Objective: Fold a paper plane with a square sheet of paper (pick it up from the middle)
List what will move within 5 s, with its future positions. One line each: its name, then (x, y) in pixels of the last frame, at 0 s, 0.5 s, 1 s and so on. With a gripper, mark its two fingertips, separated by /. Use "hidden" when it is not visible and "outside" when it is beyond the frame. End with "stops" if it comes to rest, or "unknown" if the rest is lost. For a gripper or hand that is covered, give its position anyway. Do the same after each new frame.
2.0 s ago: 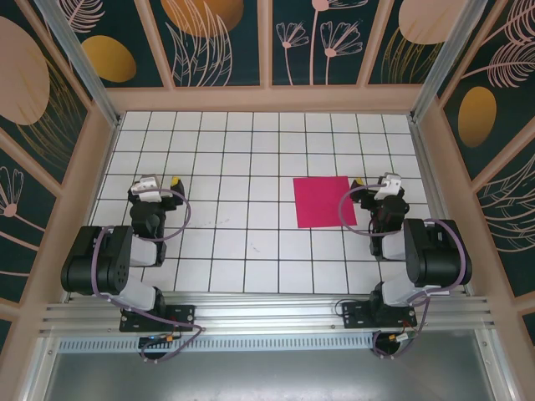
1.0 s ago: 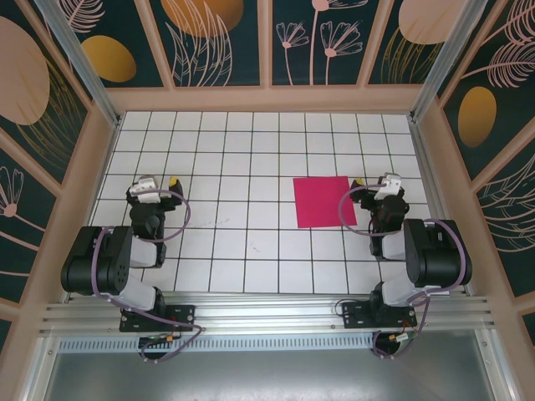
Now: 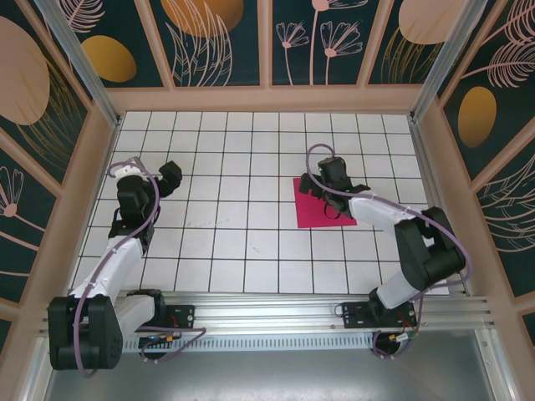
red paper sheet: (324, 201) (319, 200) (305, 206) (290, 212) (284, 214) (285, 213) (280, 214) (267, 206) (272, 210) (274, 212) (275, 213)
robot's left gripper: (150, 179)/(171, 165) (158, 184)/(179, 171) (159, 187)/(180, 173) (161, 189)/(181, 175) (162, 191)/(183, 177) (162, 191)/(183, 177) (166, 192)/(185, 178) (187, 203)/(202, 191) (226, 210)/(236, 204) (247, 205)/(253, 201) (263, 206)/(264, 205)
robot's right gripper: (307, 182)/(332, 189) (299, 193)/(323, 200) (262, 215)/(289, 214) (269, 211)/(296, 206) (270, 212)/(296, 207) (271, 212)/(295, 208) (276, 210)/(286, 209) (265, 194)/(270, 196) (267, 205)/(272, 207) (275, 209)/(280, 211) (277, 209)/(282, 211)

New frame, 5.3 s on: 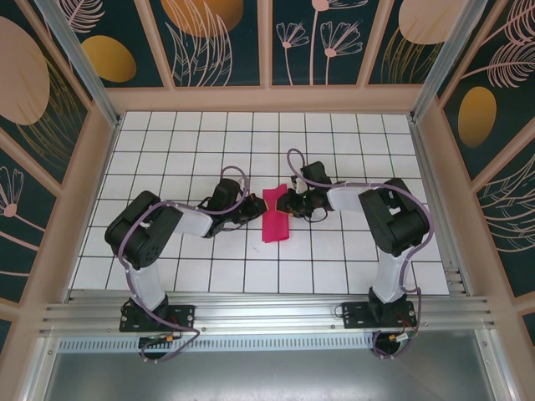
robot's left gripper: (267, 207)/(267, 207) (267, 211)/(268, 211) (268, 211)/(268, 211) (265, 207)/(268, 205) (259, 198)/(264, 195) (259, 199)/(264, 196) (264, 206)/(267, 203) (270, 207)/(272, 205) (270, 210)/(272, 209) stops
robot's right gripper: (277, 209)/(282, 211) (277, 208)/(282, 211) (278, 208)/(287, 211) (281, 209)/(288, 211) (282, 208)/(288, 211) (281, 208)/(288, 212) (280, 209)/(288, 212) (281, 209)/(288, 212) (281, 209)/(288, 212) (279, 206)/(290, 210) (281, 199)/(285, 200)

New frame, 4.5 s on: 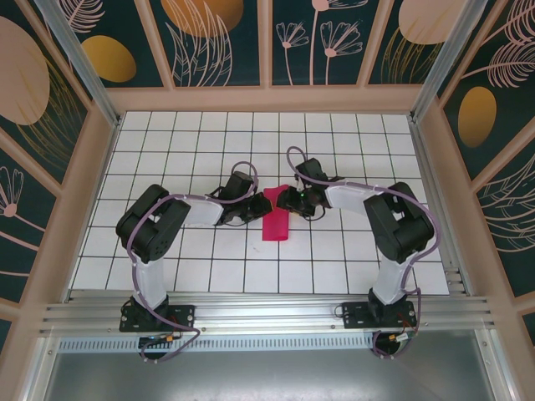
robot's right gripper: (280, 205)/(291, 210) (281, 199)/(285, 201) (282, 210)/(285, 211) (286, 212)/(288, 213) (287, 227)/(289, 228) (283, 225)/(285, 226) (286, 237)/(288, 238) (286, 233)/(288, 234) (287, 199)/(289, 199) (284, 197)/(286, 198) (286, 194)/(287, 195)

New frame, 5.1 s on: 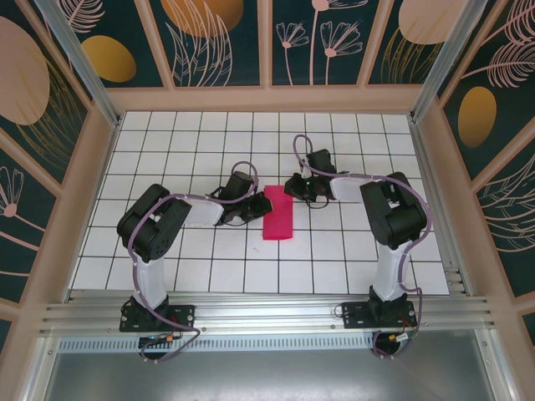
red paper sheet: (278, 213) (278, 213) (277, 214) (274, 216) (271, 217) (264, 220) (260, 222) stops
robot's left gripper: (270, 209)/(271, 209) (270, 209)/(271, 209) (270, 209)/(271, 209) (270, 209)/(271, 208) (263, 212)/(265, 211) (257, 200)/(259, 198) (263, 203)/(265, 201) (266, 203)/(268, 202) (265, 207)/(267, 206) (265, 207)/(267, 206) (270, 202)/(272, 201)
robot's right gripper: (285, 191)/(287, 192) (287, 188)/(289, 189) (289, 184)/(290, 185) (286, 189)/(289, 190) (281, 213)/(283, 214) (268, 217)/(271, 217) (265, 226)/(268, 227) (267, 239)/(270, 239) (268, 226)/(270, 226) (271, 220)/(273, 221) (270, 220)/(272, 221)

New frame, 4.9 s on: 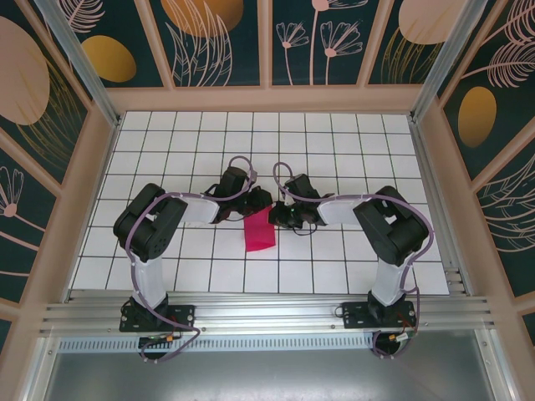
robot's left gripper: (270, 202)/(272, 201) (267, 205)/(269, 204) (267, 205)/(268, 204) (267, 204)/(268, 203) (267, 204)/(268, 203) (267, 204)/(268, 203) (267, 203)/(269, 202) (265, 205)/(267, 204) (266, 234)/(267, 233) (262, 240)/(262, 239) (262, 240)/(262, 240)
robot's right gripper: (270, 220)/(272, 221) (270, 221)/(271, 222) (268, 229)/(270, 230) (266, 226)/(268, 227) (260, 234)/(262, 234) (260, 242)/(261, 242) (264, 234)/(266, 234) (283, 207)/(286, 207) (266, 215)/(266, 216) (265, 222)/(266, 222) (264, 216)/(264, 216)

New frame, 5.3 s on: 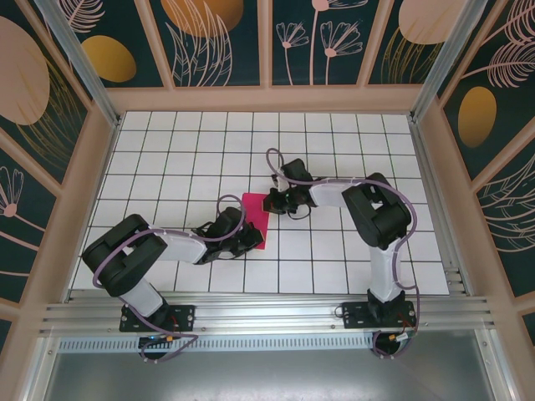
robot's left gripper: (262, 239)/(262, 239) (262, 239)/(262, 239) (261, 233)/(267, 229) (224, 225)/(238, 215) (219, 232)/(234, 220) (224, 230)/(239, 219) (226, 231)/(241, 219) (229, 233)/(241, 223) (239, 244)/(252, 234) (247, 242)/(259, 232) (254, 236)/(262, 229)
robot's right gripper: (264, 209)/(264, 209) (268, 196)/(269, 196) (276, 180)/(278, 181) (255, 217)/(263, 216) (262, 213)/(268, 210) (264, 216)/(275, 215) (266, 231)/(275, 231) (262, 219)/(271, 220) (265, 211)/(274, 212) stops

